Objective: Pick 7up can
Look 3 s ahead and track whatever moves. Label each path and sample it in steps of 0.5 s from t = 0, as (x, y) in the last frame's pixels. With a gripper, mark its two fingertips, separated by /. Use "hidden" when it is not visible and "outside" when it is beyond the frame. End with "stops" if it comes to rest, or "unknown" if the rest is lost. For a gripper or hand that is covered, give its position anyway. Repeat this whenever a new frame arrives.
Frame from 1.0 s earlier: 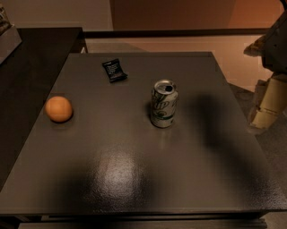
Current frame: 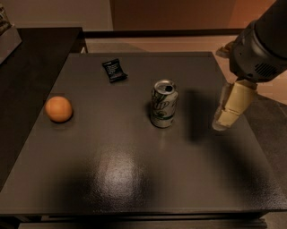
7up can: (164, 104) (164, 104) (164, 104) (163, 104) (163, 102) (163, 96) (165, 85)
robot gripper: (218, 127)/(217, 53) (199, 123)/(200, 55) (182, 120)/(184, 59) (172, 119)/(173, 67) (163, 110)/(163, 82) (162, 104)/(164, 77) (165, 93)/(167, 65)

